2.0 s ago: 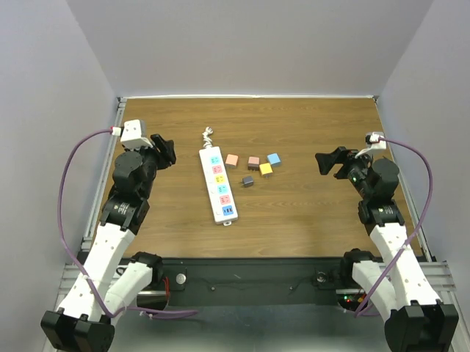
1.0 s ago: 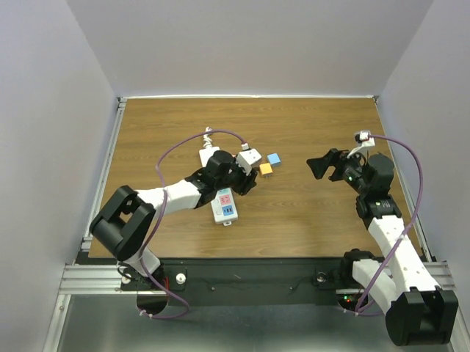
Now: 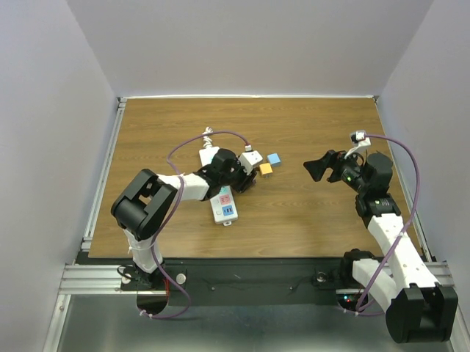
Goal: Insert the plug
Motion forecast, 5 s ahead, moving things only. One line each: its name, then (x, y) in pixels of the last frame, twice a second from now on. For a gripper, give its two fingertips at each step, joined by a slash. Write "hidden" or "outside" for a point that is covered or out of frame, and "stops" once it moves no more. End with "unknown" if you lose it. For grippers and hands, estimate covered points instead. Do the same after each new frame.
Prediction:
dark grey plug: (250, 182) (252, 184) (259, 176) (267, 178) (272, 182) (272, 182) (270, 170) (250, 184) (233, 191) (229, 193) (227, 195)
robot's left gripper: (248, 177)/(253, 184) (250, 183)/(254, 188) (254, 178)/(258, 183) (268, 176)/(272, 183) (270, 179)/(274, 186) (270, 180)/(274, 186) (253, 178)/(265, 191) (203, 188)/(219, 187) (195, 189)/(210, 185) (201, 190)/(213, 187) (204, 188)/(214, 186)
robot's right gripper: (304, 162)/(322, 158) (303, 163)/(321, 159) (295, 161)/(307, 158) (270, 173)/(277, 172) (270, 176)/(273, 177) (269, 178)/(272, 178) (269, 162)/(272, 161) (246, 178)/(251, 176) (228, 183)/(233, 181) (226, 185)/(233, 183) (224, 189)/(231, 186)

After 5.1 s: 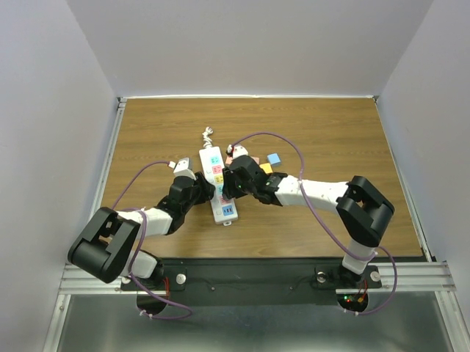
robot's left gripper: (205, 188)/(214, 186) (205, 188)/(214, 186) (205, 188)/(214, 186) (206, 188)/(213, 186) (206, 187)/(212, 186) (206, 187)/(212, 186) (206, 187)/(212, 186) (206, 187)/(212, 185) (207, 187)/(213, 185) (201, 177)/(212, 175) (221, 149)/(237, 150)
robot's right gripper: (224, 189)/(231, 187) (221, 190)/(228, 188) (220, 191)/(227, 188) (217, 194)/(224, 191) (216, 194)/(223, 191) (216, 196)/(223, 193) (215, 197)/(222, 193) (215, 198)/(222, 195) (217, 202)/(225, 198) (216, 198)/(236, 189) (273, 166)/(295, 166)

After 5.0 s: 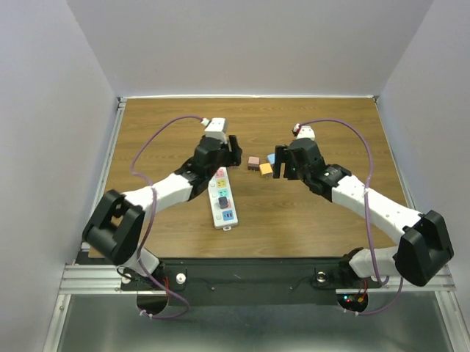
salmon pink plug: hidden hidden hidden hidden hidden (253, 159) (260, 166) (265, 173) (264, 172) (259, 155) (234, 165)
robot's left gripper: (225, 149)/(240, 150) (230, 156)/(246, 160) (227, 159)/(242, 164) (230, 161)/(240, 164) (231, 162)/(242, 166) (248, 159)/(257, 167) (257, 164)/(264, 174) (261, 169)/(268, 179) (258, 168)/(266, 178) (217, 160)/(238, 171) (191, 168)/(210, 167)
robot's right gripper: (275, 166)/(296, 166) (282, 166)/(301, 167) (281, 167)/(300, 168) (281, 169)/(300, 169) (277, 170)/(295, 170) (265, 168)/(279, 167) (261, 169)/(273, 169) (260, 169)/(266, 169) (260, 170)/(264, 170) (261, 148)/(266, 148) (225, 162)/(232, 160)

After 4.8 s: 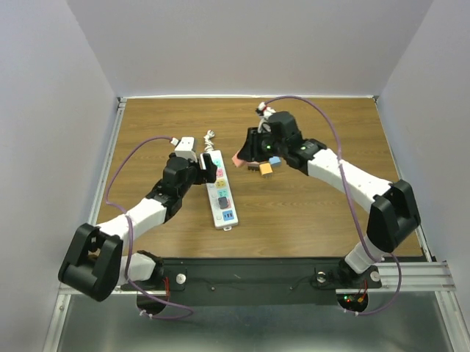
salmon pink plug: (239, 160) (227, 172) (218, 184) (219, 188) (221, 191) (221, 191) (221, 191) (221, 191) (221, 191) hidden hidden
robot's left gripper: (194, 165)/(215, 166) (195, 172)/(212, 171) (197, 175)/(209, 174) stops
robot's right gripper: (238, 155)/(244, 154) (219, 169)/(226, 167) (216, 177)/(223, 175) (217, 183)/(225, 181) (220, 183)/(227, 181) (218, 185)/(226, 183) (220, 183)/(227, 181) (219, 183)/(226, 181) (218, 184)/(226, 182) (218, 190)/(225, 188) (217, 192)/(225, 190)

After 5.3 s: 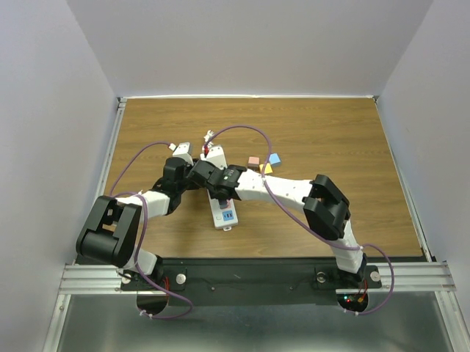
brownish pink plug: (253, 163) (253, 163) (253, 163) hidden (253, 163) (253, 163) (253, 163) hidden hidden hidden (257, 172)
robot's left gripper: (200, 176)/(208, 175) (201, 177)/(208, 176) (199, 177)/(209, 176) (192, 168)/(209, 167) (235, 160)/(253, 163) (237, 160)/(255, 164) (243, 165)/(260, 170) (247, 168)/(257, 171) (249, 169)/(256, 171) (249, 173)/(256, 175) (248, 177)/(254, 181)
robot's right gripper: (217, 192)/(224, 190) (217, 193)/(224, 191) (217, 191)/(225, 188) (228, 174)/(250, 169) (287, 156)/(309, 159) (296, 146)/(317, 150) (295, 148)/(316, 152) (297, 147)/(317, 150) (295, 147)/(316, 150) (284, 156)/(302, 158) (273, 160)/(290, 162)

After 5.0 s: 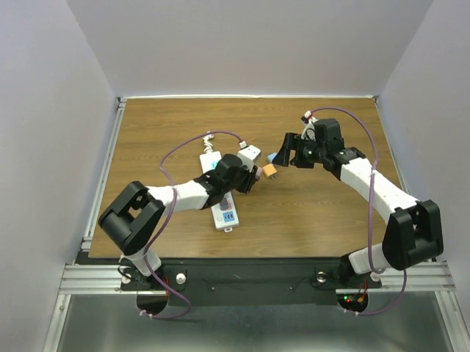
brownish pink plug: (257, 172) (264, 175) (267, 177) (267, 177) (267, 170) (255, 148) (216, 164) (214, 170) (215, 178) (217, 180) (218, 180)
robot's left gripper: (248, 177)/(255, 181) (255, 180)/(261, 185) (257, 179)/(263, 185) (257, 179)/(263, 184) (248, 171)/(265, 183) (199, 159)/(218, 160) (193, 173)/(210, 170) (194, 171)/(206, 168) (199, 171)/(208, 169) stops
robot's right gripper: (272, 161)/(288, 162) (262, 165)/(274, 167) (260, 170)/(271, 173) (263, 173)/(266, 174) (264, 170)/(267, 171) (251, 139)/(256, 139) (215, 158)/(221, 157) (212, 164)/(219, 162) (212, 172)/(218, 170) (217, 172)/(224, 171) (216, 174)/(223, 173)

